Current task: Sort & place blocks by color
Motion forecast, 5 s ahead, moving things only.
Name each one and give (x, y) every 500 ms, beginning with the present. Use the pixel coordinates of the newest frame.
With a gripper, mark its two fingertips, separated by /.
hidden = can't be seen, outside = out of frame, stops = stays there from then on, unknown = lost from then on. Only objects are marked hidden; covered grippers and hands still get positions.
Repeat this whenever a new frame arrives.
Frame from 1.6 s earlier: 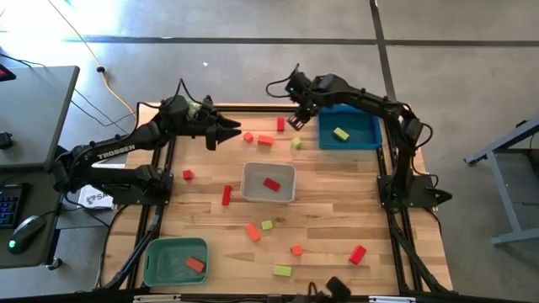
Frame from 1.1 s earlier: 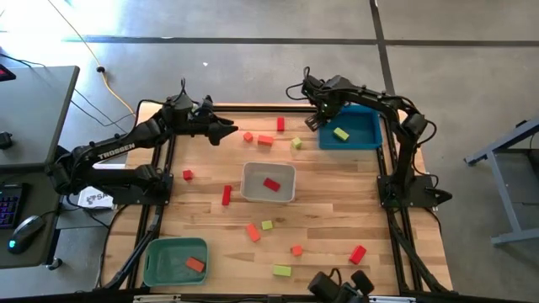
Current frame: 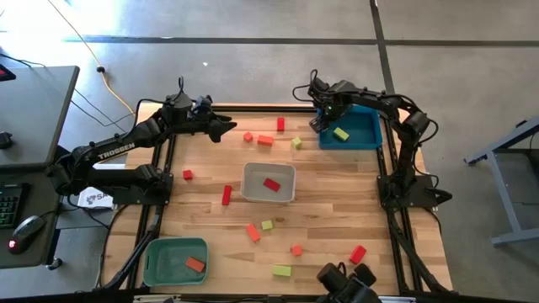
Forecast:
long orange block: (265, 141) (265, 141) (265, 141) (265, 141) (265, 141) (265, 141) (265, 141) (265, 140) (266, 138) (266, 135) (260, 126)
robot's right gripper: (324, 126)/(332, 120) (305, 109)/(313, 103) (274, 114)/(278, 105) (266, 131)/(268, 122) (267, 142)/(268, 132) (268, 145)/(269, 135) (268, 144)/(269, 135) (270, 143)/(271, 136) (272, 142)/(273, 138) (273, 139)/(273, 135) (267, 128)/(268, 124)

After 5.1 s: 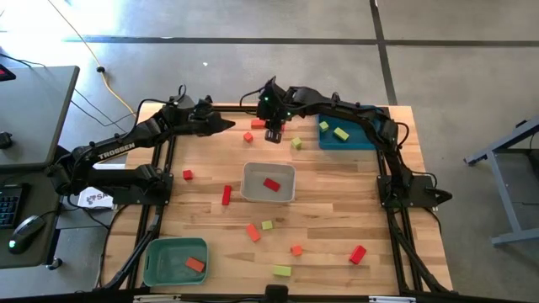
long orange block: (259, 124) (250, 127) (242, 130) (234, 133) (234, 136) (229, 154) (214, 184) (195, 216) (180, 246) (181, 259) (174, 263)
robot's left gripper: (229, 126)/(235, 124) (231, 130)/(236, 128) (233, 133)/(237, 132) (234, 137)/(237, 135) (236, 138)/(237, 138) (230, 157)/(231, 158) (213, 184)/(213, 187) (190, 217)/(191, 221) (175, 244)/(176, 250) (173, 251)/(176, 259) (175, 253)/(178, 262)
robot's right gripper: (265, 126)/(266, 122) (256, 124)/(256, 119) (251, 134)/(251, 129) (245, 135)/(246, 130) (246, 139)/(247, 133) (247, 158)/(249, 150) (254, 170)/(257, 163) (277, 194)/(279, 187) (289, 208)/(289, 200) (296, 225)/(295, 217) (303, 241)/(302, 232)

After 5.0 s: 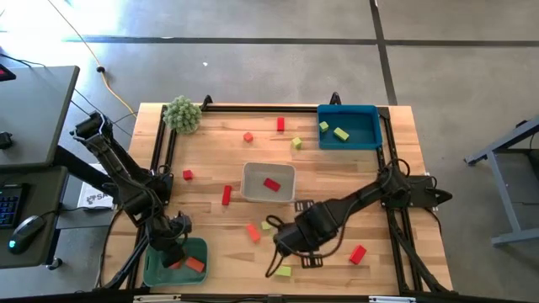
long red block: (357, 254) (357, 254) (357, 254) hidden hidden (357, 254) hidden hidden (347, 258) (332, 242) (307, 215)
robot's left gripper: (175, 253)/(178, 262) (188, 258)/(188, 267) (192, 260)/(191, 270) (197, 257)/(197, 266) (205, 250)/(206, 258) (209, 246)/(212, 252) (210, 244)/(214, 250) (212, 241)/(216, 248) (214, 239)/(217, 246) (224, 224)/(227, 231) (234, 203)/(237, 211)
robot's right gripper: (303, 241)/(302, 232) (307, 249)/(309, 241) (314, 258)/(314, 248) (345, 250)/(343, 242) (369, 245)/(366, 237) (369, 253)/(364, 244) (367, 257)/(360, 247) (363, 257)/(356, 247) (359, 260)/(356, 254) (349, 255)/(347, 249) (314, 232)/(314, 226)

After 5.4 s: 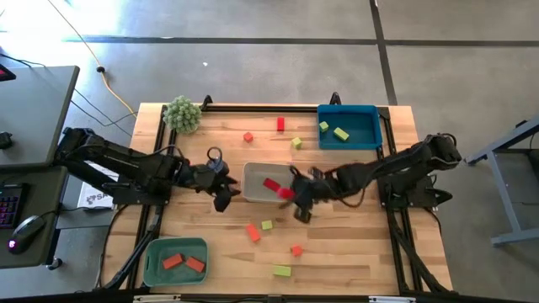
long red block: (286, 194) (269, 155) (267, 172) (271, 174) (273, 178) stops
robot's left gripper: (237, 182)/(241, 191) (234, 154)/(240, 162) (229, 138)/(235, 145) (220, 140)/(227, 147) (219, 142)/(226, 148) (223, 139)/(230, 144) (225, 135)/(233, 140) stops
robot's right gripper: (292, 200)/(293, 194) (269, 162)/(272, 158) (270, 178)/(272, 174) (275, 180)/(278, 175) (274, 175)/(278, 167) (275, 156)/(279, 148) (283, 131)/(289, 124) (288, 127)/(294, 122) (291, 135)/(297, 131) (288, 126)/(295, 120) (292, 140)/(297, 134)

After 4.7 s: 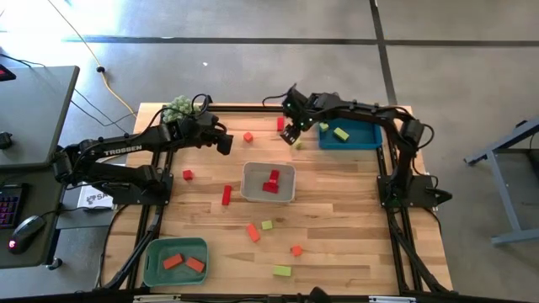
robot's right gripper: (289, 133)/(294, 127) (291, 140)/(296, 133) (292, 144)/(298, 138) (293, 145)/(299, 139) (295, 147)/(299, 140) (300, 148)/(305, 142) (303, 148)/(305, 144) (304, 130)/(306, 126) (337, 114)/(341, 111) (337, 121)/(343, 118) (336, 122)/(343, 118)

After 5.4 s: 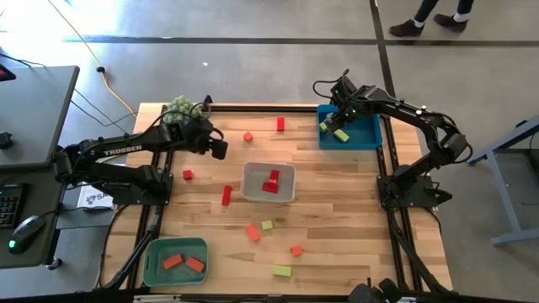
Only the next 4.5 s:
red cube: (188, 175) (188, 175) (188, 175) (188, 175) (188, 175) (188, 175) (188, 175) (189, 175) (191, 176) (254, 151)
robot's left gripper: (214, 145)/(224, 148) (188, 166)/(201, 167) (199, 170)/(211, 172) (187, 167)/(200, 169) (182, 167)/(195, 169) (180, 171)/(193, 174) (181, 174)/(194, 176) (185, 175)/(193, 177) (201, 170)/(206, 172) (244, 146)/(248, 149)
robot's right gripper: (335, 122)/(344, 117) (335, 123)/(343, 118) (334, 123)/(342, 119) (333, 124)/(342, 120) (331, 124)/(340, 120) (331, 125)/(339, 121) (331, 125)/(339, 121) (330, 125)/(338, 121) (326, 129)/(334, 124) (317, 134)/(324, 132)

